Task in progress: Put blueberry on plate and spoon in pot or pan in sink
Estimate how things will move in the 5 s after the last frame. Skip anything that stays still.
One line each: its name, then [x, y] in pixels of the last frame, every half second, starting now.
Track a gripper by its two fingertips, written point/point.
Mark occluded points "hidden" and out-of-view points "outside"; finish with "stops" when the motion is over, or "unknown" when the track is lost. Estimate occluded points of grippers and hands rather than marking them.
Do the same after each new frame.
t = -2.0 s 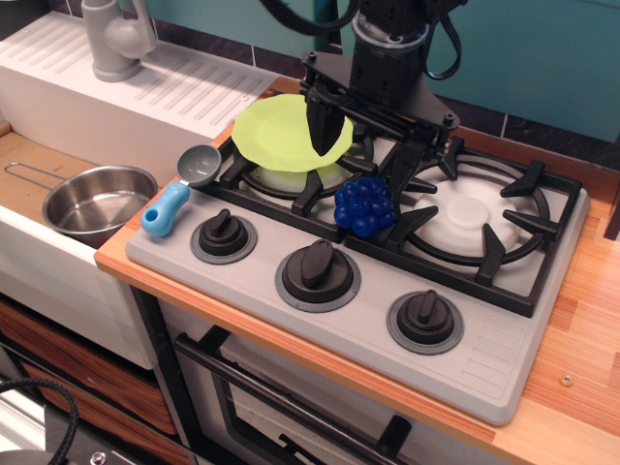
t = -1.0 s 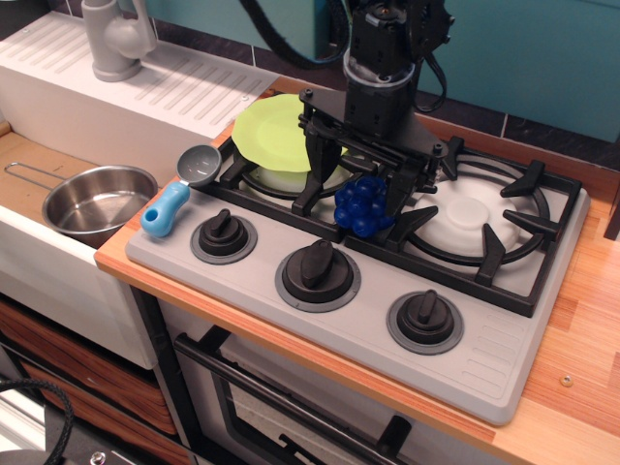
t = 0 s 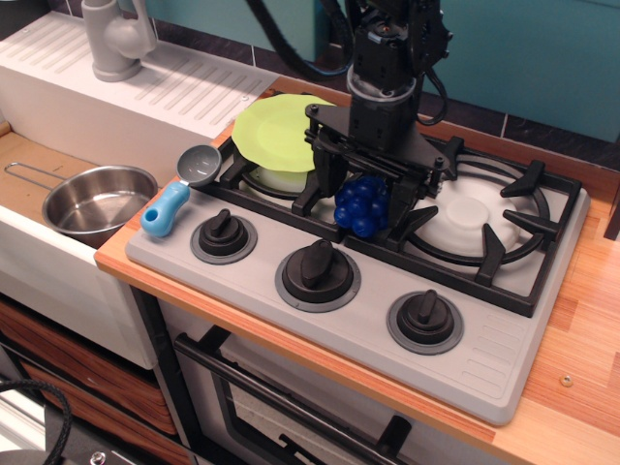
blue toy blueberry cluster: [364, 205] [362, 203] [356, 201] [344, 171] [331, 123] [316, 103] [303, 97] [307, 110] [319, 120] stops
black robot gripper: [327, 197]/[394, 228] [332, 194]/[390, 219] [328, 193]/[386, 217] [320, 161]/[373, 189] [307, 111]/[356, 139] [295, 92]/[339, 116] [282, 88]/[323, 111] [273, 85]/[323, 114] [276, 95]/[333, 126] [286, 72]/[345, 103] [253, 87]/[310, 122]

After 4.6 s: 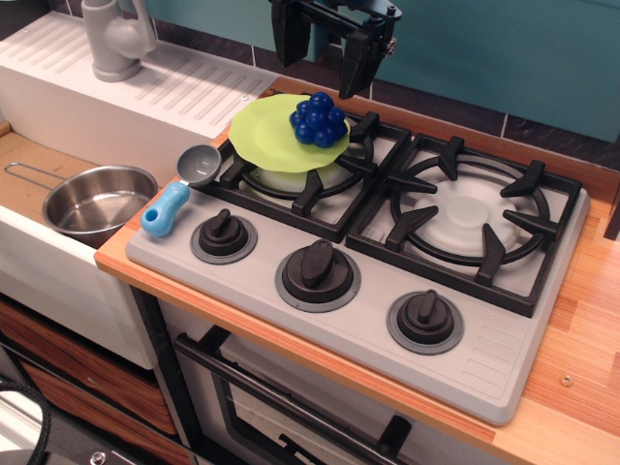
grey spoon with blue handle: [180, 190] [180, 190] [180, 190] [180, 190] [180, 190] [180, 190] [179, 189] [177, 188] [176, 176] [166, 142] [146, 127]
black robot gripper: [288, 67]/[347, 98] [245, 93]/[300, 129] [201, 119]/[254, 159] [177, 142]/[228, 188] [159, 159]/[208, 202] [143, 174]/[189, 213] [141, 182]/[179, 214] [153, 196]/[176, 214] [152, 182]/[174, 199] [139, 146]/[162, 163] [119, 130]/[141, 147]

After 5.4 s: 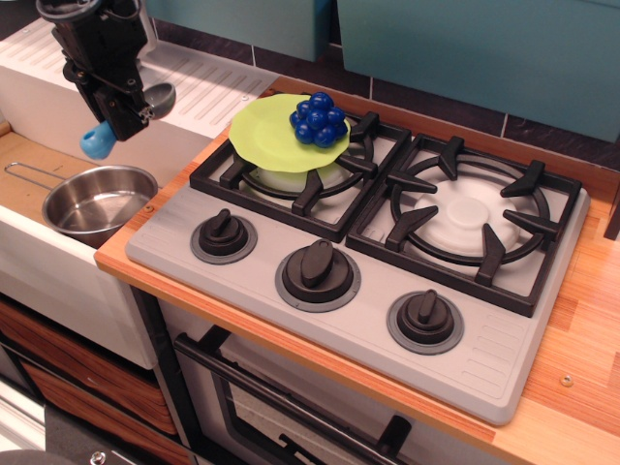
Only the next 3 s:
grey spoon with blue handle: [128, 120] [112, 125] [114, 147] [113, 161] [112, 170] stops
black robot gripper: [102, 123]/[123, 140] [86, 129]/[106, 146] [83, 133]/[108, 152] [83, 130]/[120, 158] [78, 93]/[125, 127] [116, 44]/[166, 79] [122, 32]/[172, 68]

